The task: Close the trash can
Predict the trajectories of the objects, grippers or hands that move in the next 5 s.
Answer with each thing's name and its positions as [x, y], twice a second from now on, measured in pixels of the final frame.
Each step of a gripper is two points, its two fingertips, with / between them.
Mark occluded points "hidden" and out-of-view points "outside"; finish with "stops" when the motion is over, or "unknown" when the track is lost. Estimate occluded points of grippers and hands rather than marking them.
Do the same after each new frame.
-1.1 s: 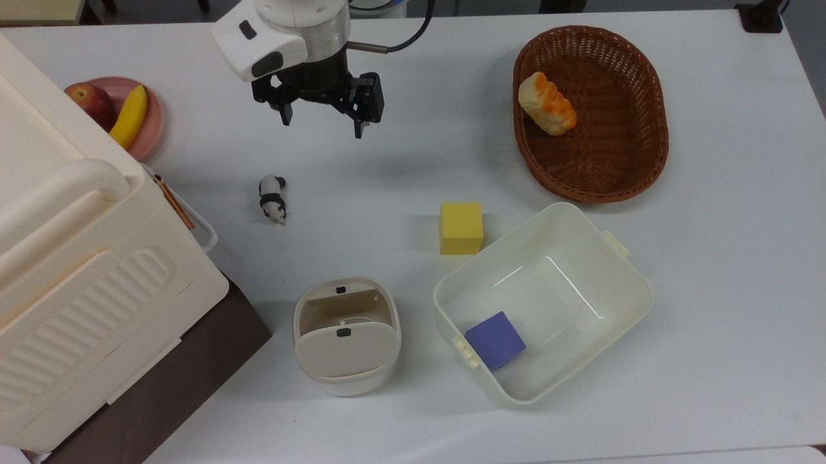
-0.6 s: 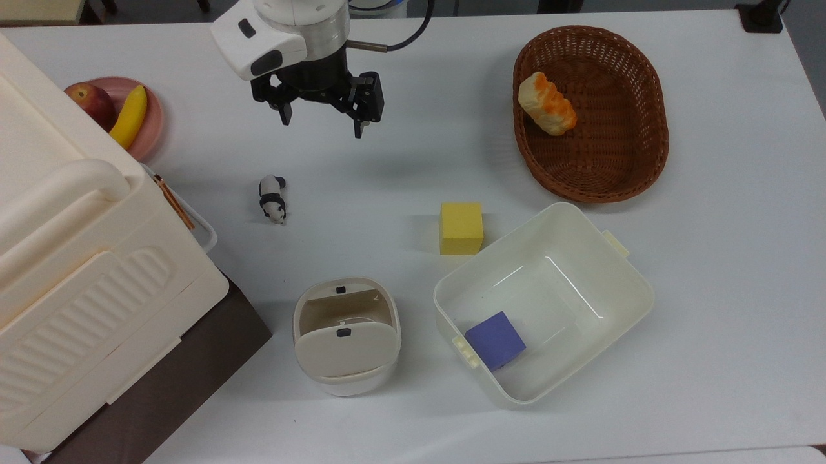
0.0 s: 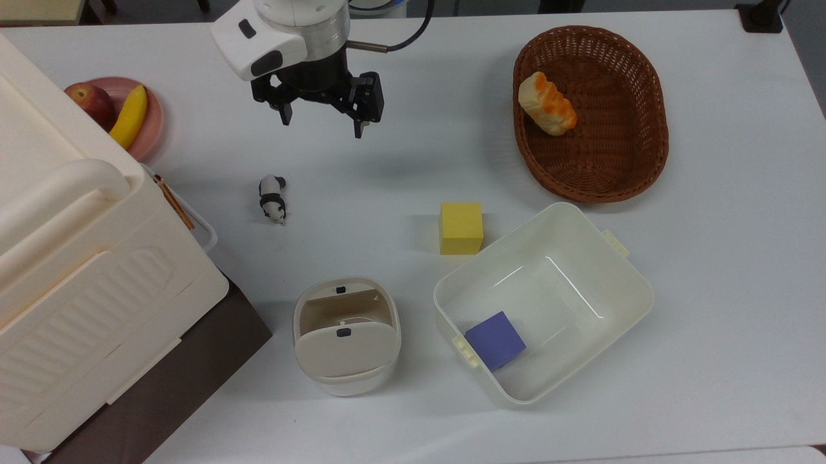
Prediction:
white trash can lid: [347, 349] [347, 349] [347, 349] [347, 349] [347, 349] [347, 349] [347, 349] [347, 349] [347, 349] [346, 341] [345, 331]
gripper: [292, 121]/[357, 132] [292, 121]/[357, 132] [291, 121]/[357, 132] [293, 124]/[358, 135] [302, 142]/[352, 147] [319, 205]/[320, 205] [319, 266]/[320, 266] [337, 304]/[337, 304] [340, 335]/[341, 335] [339, 336]/[340, 336] [338, 323]/[339, 323]

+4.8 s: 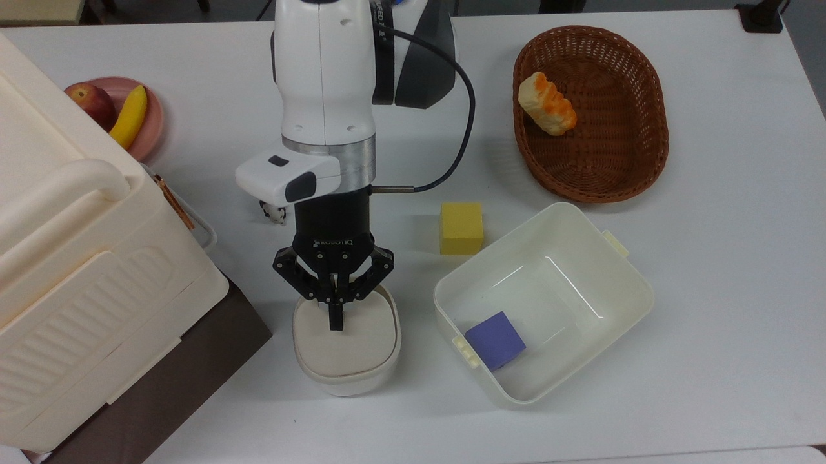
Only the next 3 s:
gripper: [337, 328]/[338, 328] [334, 317]/[334, 317] [329, 313]/[330, 313] [330, 302]/[330, 302] [318, 183]/[329, 182] [286, 129]/[350, 129] [278, 120]/[346, 120]

